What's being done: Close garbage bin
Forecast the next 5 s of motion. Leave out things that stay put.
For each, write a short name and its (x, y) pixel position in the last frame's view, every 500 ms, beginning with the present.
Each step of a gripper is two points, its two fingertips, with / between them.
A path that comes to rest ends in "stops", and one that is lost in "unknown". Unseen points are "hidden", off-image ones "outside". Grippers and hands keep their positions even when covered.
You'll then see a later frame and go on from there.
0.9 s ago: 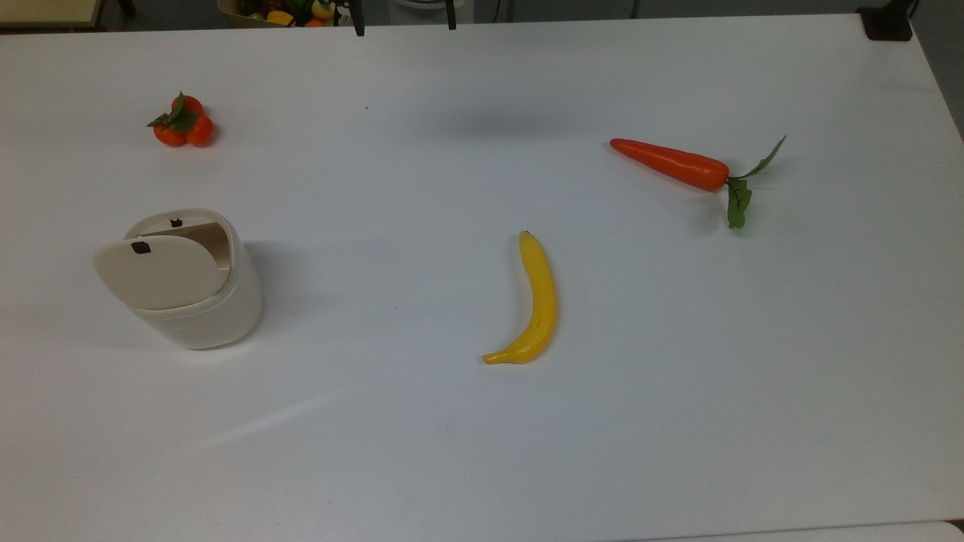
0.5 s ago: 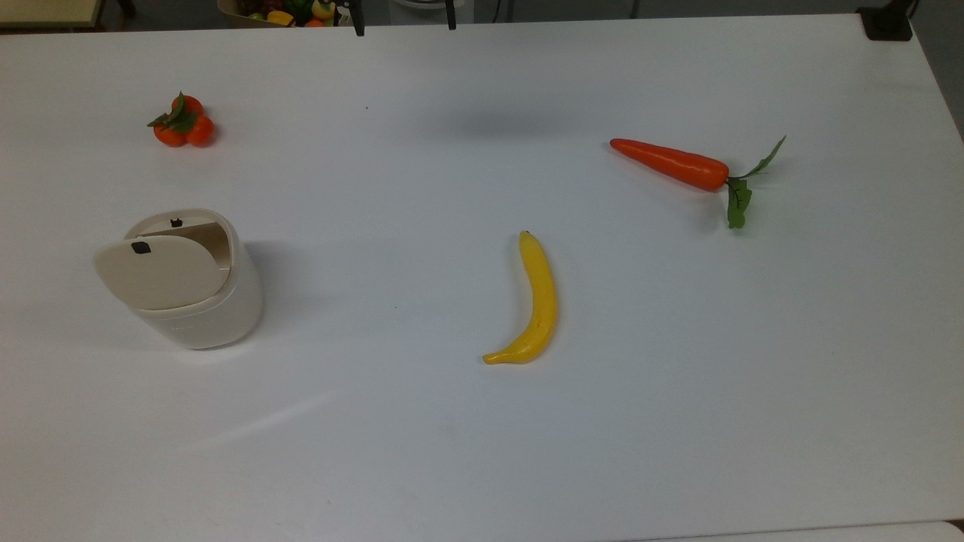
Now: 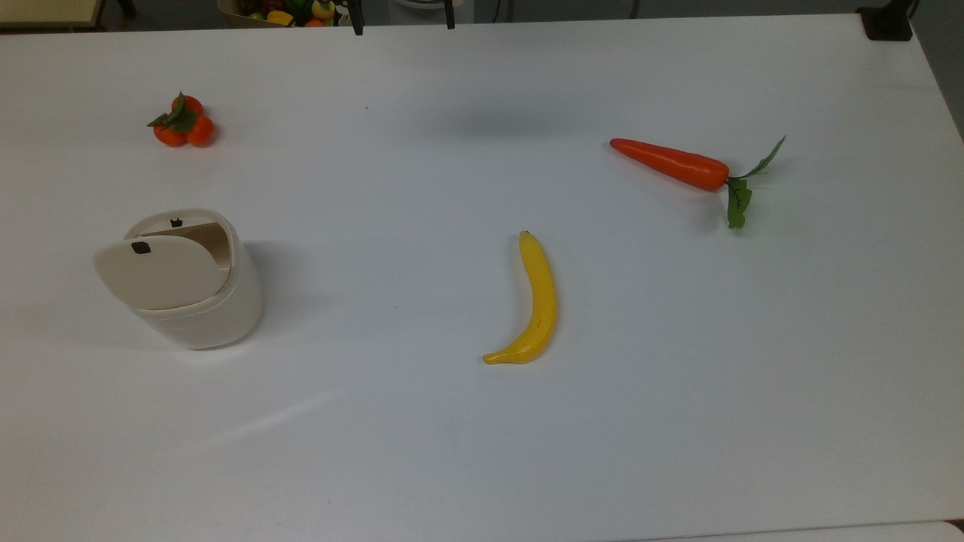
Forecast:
gripper: (364, 32)/(448, 27) (361, 2)/outside (364, 15)/(433, 9) (387, 19)/(409, 16) (397, 18)/(398, 18) (378, 36)/(379, 36) (286, 115)/(286, 115) (208, 180)/(208, 180) (148, 242)/(148, 242) (110, 261)/(110, 261) (105, 263)/(105, 263)

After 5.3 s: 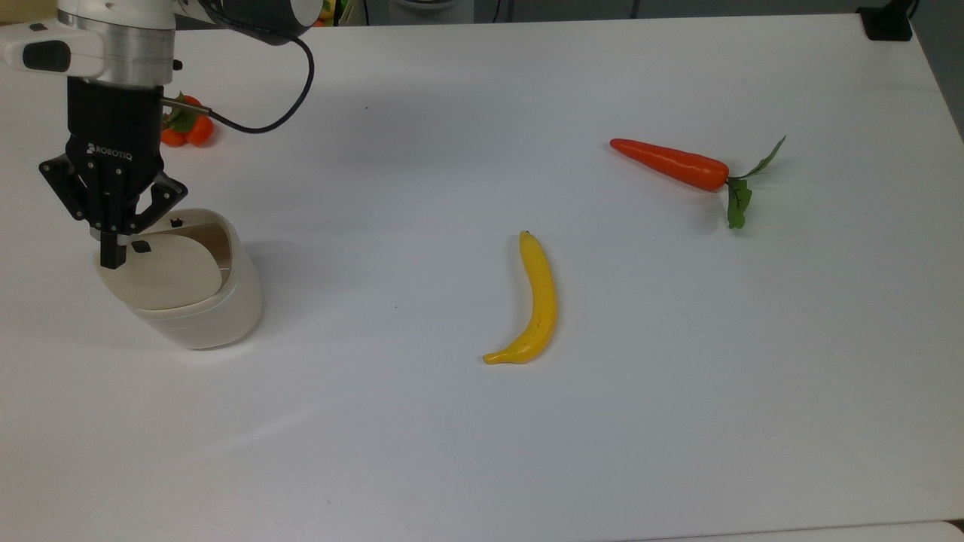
white garbage bin lid: (158, 271) (161, 261) (168, 256) stops
gripper: (111, 265)/(111, 265) (129, 253)/(129, 253) (149, 236)/(150, 236) (169, 233)/(169, 233) (177, 235)/(177, 235) (176, 234)/(176, 234) (175, 198)/(176, 198) (181, 129)/(223, 133) (211, 63)/(287, 80) (298, 9)/(379, 22) (335, 1)/(420, 4)

